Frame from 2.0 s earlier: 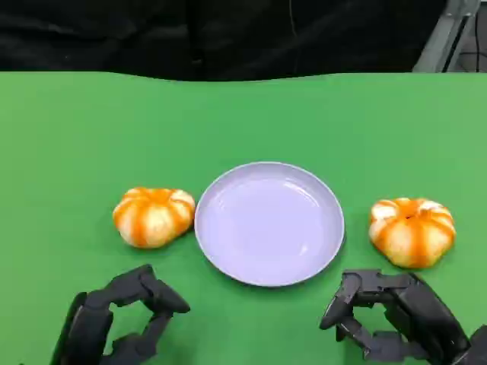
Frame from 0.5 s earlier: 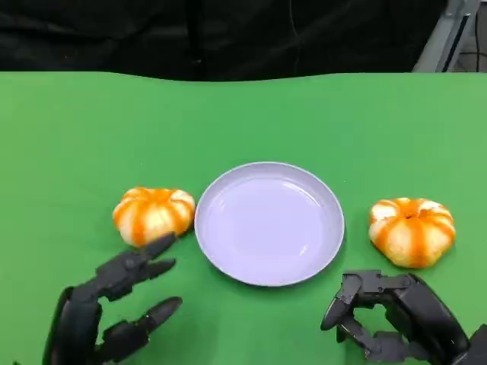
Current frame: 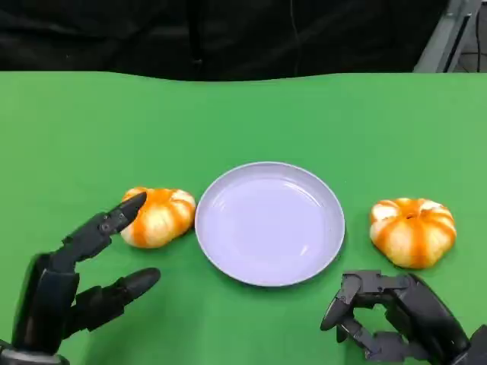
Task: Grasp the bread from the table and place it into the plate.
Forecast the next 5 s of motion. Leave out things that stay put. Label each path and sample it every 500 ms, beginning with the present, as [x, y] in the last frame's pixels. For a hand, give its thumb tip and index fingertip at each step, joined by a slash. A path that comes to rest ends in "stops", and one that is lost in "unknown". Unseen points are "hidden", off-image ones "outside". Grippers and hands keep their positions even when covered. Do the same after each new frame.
orange-striped round bread: [154, 217] [154, 217] [154, 217] [154, 217] [154, 217] [154, 217] [155, 217] [156, 216] [157, 215] [156, 213] [152, 203]
left robot hand: [158, 272]/[145, 194] [158, 263]/[158, 190] [165, 253]/[170, 181] [169, 260]/[175, 191] [166, 266]/[172, 199] [166, 262]/[170, 196] [169, 256]/[173, 192] [164, 250]/[174, 192] [155, 247]/[177, 195] [155, 243]/[176, 198] [155, 232]/[171, 191]

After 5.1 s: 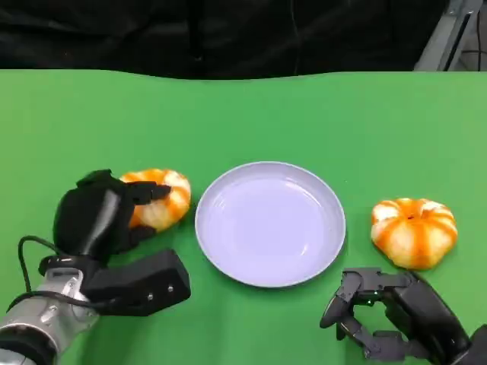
orange-striped round bread: [151, 202] [150, 198] [189, 171] [211, 173] [251, 184] [259, 191] [267, 195] [272, 211] [273, 213] [274, 215] [269, 216]
left robot hand: [154, 230]/[170, 189] [156, 230]/[169, 186] [190, 211]/[205, 167] [208, 214]/[226, 170] [243, 224]/[265, 181] [250, 230]/[272, 186] [257, 233]/[280, 190] [261, 245]/[285, 203] [263, 248]/[287, 205] [263, 250]/[288, 208] [256, 251]/[283, 209]

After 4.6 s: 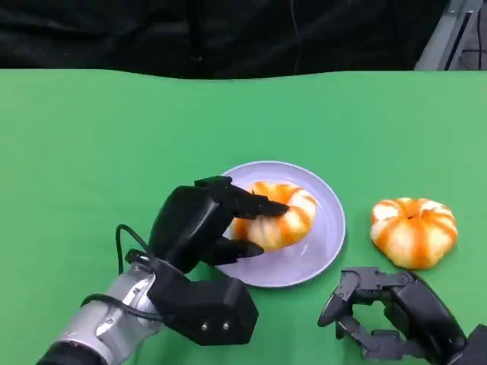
orange-striped round bread: [274, 216] [267, 217] [265, 217] [265, 217] [265, 223] [265, 233] [266, 241] stops
left robot hand: [263, 251]/[288, 208] [255, 251]/[282, 209] [252, 251]/[279, 210] [252, 252]/[279, 210] [256, 247]/[280, 202] [263, 240]/[281, 188] [268, 233]/[281, 175] [265, 225]/[277, 165] [246, 209]/[250, 145] [200, 200]/[195, 132] [149, 210]/[139, 144]

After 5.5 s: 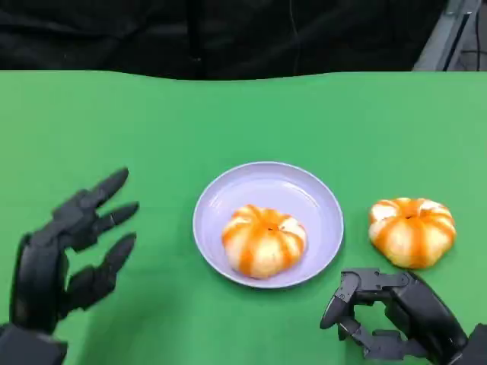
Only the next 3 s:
left robot hand: [134, 235]/[126, 170] [159, 281]/[157, 219] [184, 304]/[191, 259] [186, 311]/[199, 288] [171, 308]/[187, 303] [165, 306]/[182, 309] [165, 306]/[182, 309]

